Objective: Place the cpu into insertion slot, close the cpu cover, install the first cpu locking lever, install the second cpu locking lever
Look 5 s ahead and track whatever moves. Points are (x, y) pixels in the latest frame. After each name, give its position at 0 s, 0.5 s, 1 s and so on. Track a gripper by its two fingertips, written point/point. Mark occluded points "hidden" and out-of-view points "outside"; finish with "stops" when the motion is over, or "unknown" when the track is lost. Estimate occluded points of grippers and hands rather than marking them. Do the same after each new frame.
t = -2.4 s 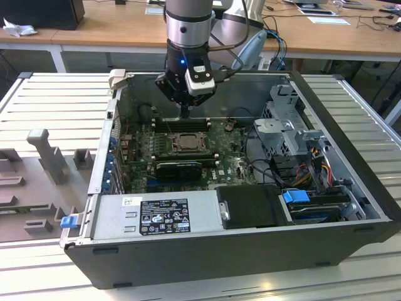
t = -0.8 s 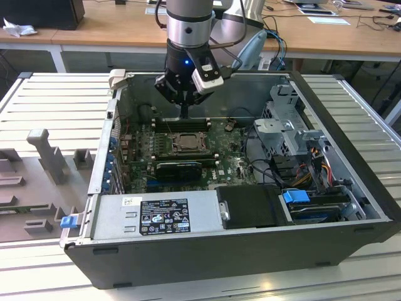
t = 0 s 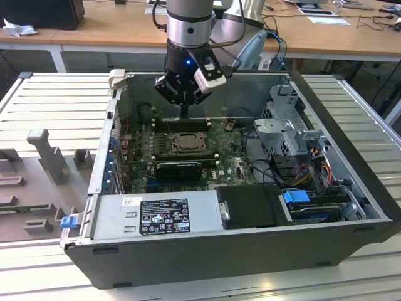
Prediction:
gripper: (184, 117)/(184, 117) (184, 117)/(184, 117) (183, 117)/(183, 117) (178, 117)/(177, 117) (173, 118)/(173, 118) (168, 118)/(168, 118) (163, 118)/(163, 118) (158, 119)/(158, 119) stops

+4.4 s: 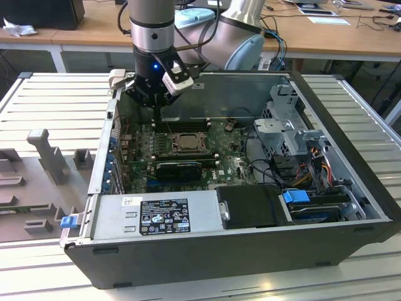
metal CPU locking lever: (167, 124) (167, 124) (170, 124) (175, 125) (179, 127) (184, 128) stops
gripper: (157, 119)/(157, 119) (158, 117)/(158, 117) (165, 117)/(165, 117) (170, 118)/(170, 118) (172, 118)/(172, 118) (173, 118)/(173, 118) (177, 119)/(177, 119) (180, 119)/(180, 119) (184, 122)/(183, 122) (186, 124)/(186, 124) (187, 124)/(187, 124)

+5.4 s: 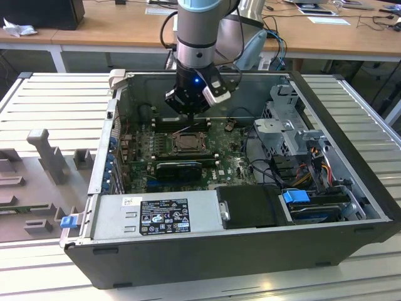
gripper: (190, 124)/(190, 125) (191, 126)/(191, 126) (193, 128)/(193, 128) (193, 130)/(193, 130) (194, 132)/(194, 132) (194, 132)/(194, 132) (195, 127)/(194, 127) stops

